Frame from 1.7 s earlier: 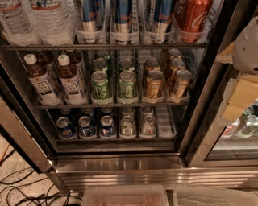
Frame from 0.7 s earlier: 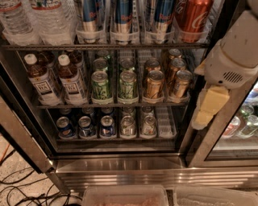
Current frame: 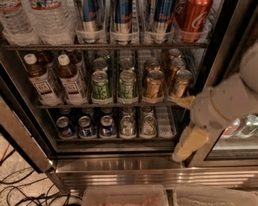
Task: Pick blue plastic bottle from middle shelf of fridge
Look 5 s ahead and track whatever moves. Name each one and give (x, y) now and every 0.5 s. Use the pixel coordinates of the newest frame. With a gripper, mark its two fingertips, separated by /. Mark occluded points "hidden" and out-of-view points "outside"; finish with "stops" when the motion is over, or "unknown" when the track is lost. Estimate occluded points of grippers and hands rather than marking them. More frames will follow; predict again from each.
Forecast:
robot gripper: (176, 159)/(171, 100) (162, 158)/(165, 98) (148, 157)/(158, 97) (139, 156)/(154, 96) (128, 150)/(149, 93) (111, 141)/(141, 88) (101, 133)/(137, 84) (96, 129)/(135, 82) (93, 130)/(133, 84) (74, 143)/(119, 97) (57, 148)/(107, 103)

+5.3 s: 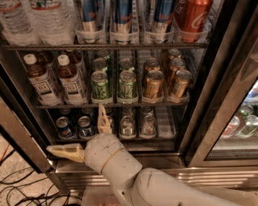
robot gripper: (47, 148)/(101, 105) (54, 140)/(107, 101) (61, 131)/(114, 98) (67, 123)/(115, 96) (70, 117)/(107, 97) (74, 112)/(98, 98) (84, 105)/(88, 103) (80, 107)/(91, 101) (77, 109)/(94, 99) (75, 109)/(94, 98) (73, 108)/(95, 95)

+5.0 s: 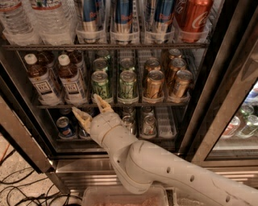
green soda can: (101, 86) (101, 86) (102, 85) (104, 85) (106, 84) stops
robot gripper: (73, 108)/(95, 95) (70, 104)/(91, 90) (68, 99)/(88, 85) (66, 93)/(86, 80) (63, 90)/(84, 76) (63, 90)/(84, 77) (63, 90)/(83, 77) (62, 90)/(83, 77) (62, 91)/(83, 77) (61, 91)/(82, 77) (60, 91)/(81, 76)

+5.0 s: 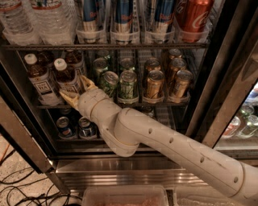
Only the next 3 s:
tea bottle with white cap: (69, 83) (65, 83) (56, 86) (55, 97) (54, 107) (65, 112) (77, 119)
robot gripper: (60, 91)/(81, 76) (55, 91)/(77, 74) (45, 94)/(67, 73) (43, 106)/(65, 83) (42, 118)/(63, 93) (53, 126)/(75, 102) (64, 134)/(88, 110)

